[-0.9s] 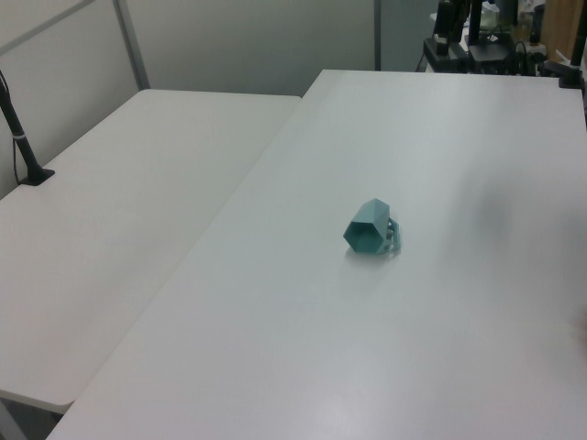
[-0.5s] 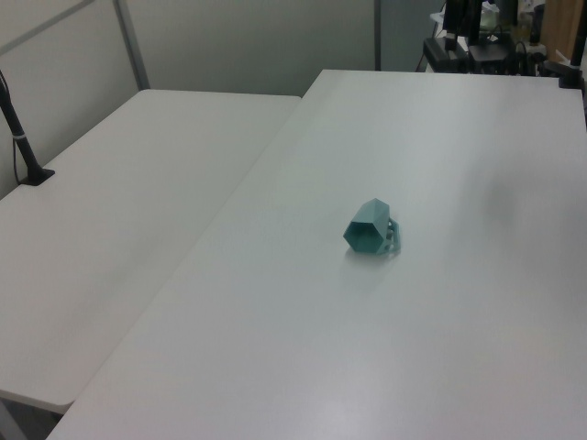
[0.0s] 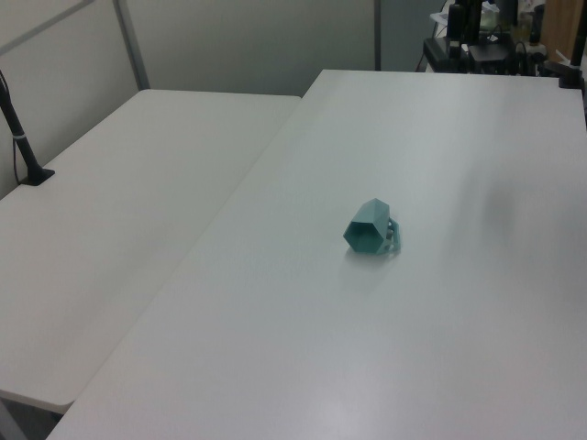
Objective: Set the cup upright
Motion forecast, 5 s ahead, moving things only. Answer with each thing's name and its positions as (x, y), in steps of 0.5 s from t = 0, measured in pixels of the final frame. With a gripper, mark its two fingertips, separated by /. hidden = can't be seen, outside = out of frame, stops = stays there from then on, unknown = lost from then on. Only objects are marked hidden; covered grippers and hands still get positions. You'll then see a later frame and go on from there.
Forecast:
gripper: (465, 42)/(454, 55) (423, 57)/(413, 79) (395, 122)/(388, 160) (375, 137)/(371, 183) (359, 168)/(356, 215) (359, 184)/(358, 231) (360, 189)/(359, 233) (362, 195)/(361, 237) (366, 195)/(366, 233) (370, 207)/(370, 214) (370, 206)/(370, 211)

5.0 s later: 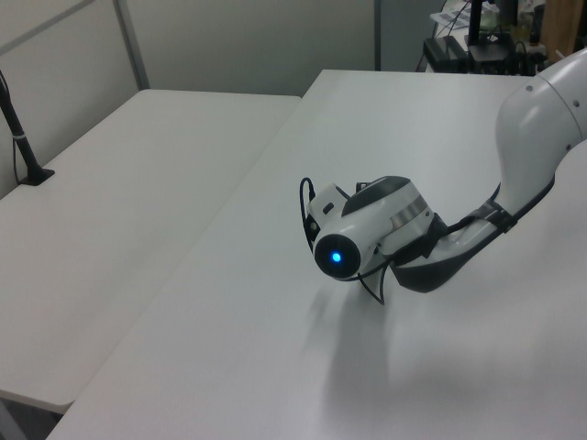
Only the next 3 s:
teal faceted cup: hidden (375, 174) (400, 167) (407, 170) (409, 178) stops
gripper: (370, 206)/(370, 211) (379, 158)/(378, 162) (408, 156)/(406, 159) (415, 163)/(412, 164) (417, 170)/(414, 172) (423, 164)/(407, 174) (420, 124)/(400, 139)

